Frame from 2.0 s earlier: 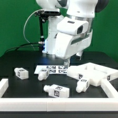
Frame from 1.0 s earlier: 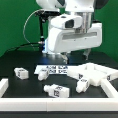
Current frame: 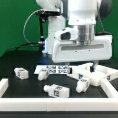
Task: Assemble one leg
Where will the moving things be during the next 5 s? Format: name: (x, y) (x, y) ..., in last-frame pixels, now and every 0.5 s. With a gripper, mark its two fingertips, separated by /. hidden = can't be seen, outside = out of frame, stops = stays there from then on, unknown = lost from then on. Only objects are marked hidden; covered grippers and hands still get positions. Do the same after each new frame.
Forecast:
white table leg with tags: (83, 85) (83, 85) (81, 82) (78, 76) (74, 69) (72, 65) (65, 61) (62, 62) (61, 68) (59, 71) (59, 71)
gripper: (72, 73)/(90, 72) (75, 77)/(94, 78) (73, 81)/(91, 82) (75, 84)/(89, 85) (74, 77)/(81, 77) (68, 65)/(75, 65) (60, 60)/(67, 60) (59, 61)/(66, 61) (57, 69)/(63, 69) (55, 71)/(62, 71) (51, 65)/(65, 64)

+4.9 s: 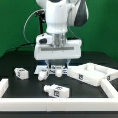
white table leg with tags: (57, 91) (57, 91) (57, 91) (57, 91) (57, 91) (57, 91) (58, 91) (58, 91) (37, 89) (32, 89) (32, 89)
gripper: (52, 68)/(63, 67) (50, 61)/(65, 59) (50, 61)/(67, 59) (51, 65)/(68, 61) (51, 69)/(67, 65) (49, 83)/(64, 77) (49, 95)/(63, 89) (52, 95)/(59, 92) (31, 90)/(38, 88) (26, 90)/(35, 88) (26, 80)/(43, 76)

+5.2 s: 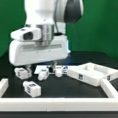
white square tabletop: (93, 74) (93, 74) (93, 74) (93, 74) (93, 74) (93, 74) (93, 74) (94, 72) (94, 63) (91, 60) (89, 59)
gripper: (37, 75)/(53, 71) (41, 74)/(57, 71) (60, 68)/(75, 66) (73, 69)/(86, 66) (76, 75)/(88, 71) (79, 77)/(90, 73) (80, 80)/(89, 77) (84, 79)/(85, 78) (79, 65)/(80, 65) (76, 63)/(77, 62) (63, 61)/(65, 61)

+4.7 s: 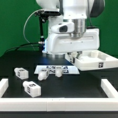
white square tabletop: (91, 60) (87, 59) (84, 64) (81, 70) (79, 78) (81, 83) (83, 88) (85, 91) (87, 91) stops
gripper: (72, 61)/(73, 61) (64, 61)/(66, 61) (56, 67)/(58, 67) (57, 68)/(58, 68) (55, 80)/(56, 80) (55, 85)/(56, 85) (55, 90)/(57, 90) (59, 93)/(61, 93) (53, 90)/(66, 91) (59, 72)/(78, 72) (51, 71)/(70, 71)

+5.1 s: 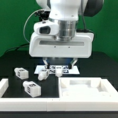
white table leg with tags: (32, 89) (32, 89) (32, 89) (32, 89) (32, 89) (32, 89) (32, 89) (32, 89) (31, 89) (32, 82) (33, 74)
gripper: (49, 69)/(68, 69) (47, 70)/(66, 70) (37, 71)/(55, 69) (29, 73)/(47, 70) (29, 74)/(47, 70) (21, 82)/(40, 78) (21, 86)/(40, 83) (21, 88)/(40, 86) (24, 88)/(37, 87) (28, 77)/(37, 77) (29, 71)/(37, 71)

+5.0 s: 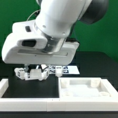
white table leg with tags: (33, 74) (45, 68) (63, 62) (81, 58) (86, 60) (105, 64) (103, 69) (104, 74) (105, 79) (105, 83) (106, 84)
gripper: (29, 71)/(37, 71) (46, 60)/(55, 61) (50, 58)/(61, 59) (74, 51)/(84, 52) (82, 53)/(92, 53) (99, 58)/(109, 57) (97, 63)/(107, 63) (99, 70)/(108, 69) (99, 73)/(108, 73) (99, 78)/(108, 78) (99, 78)/(110, 78)

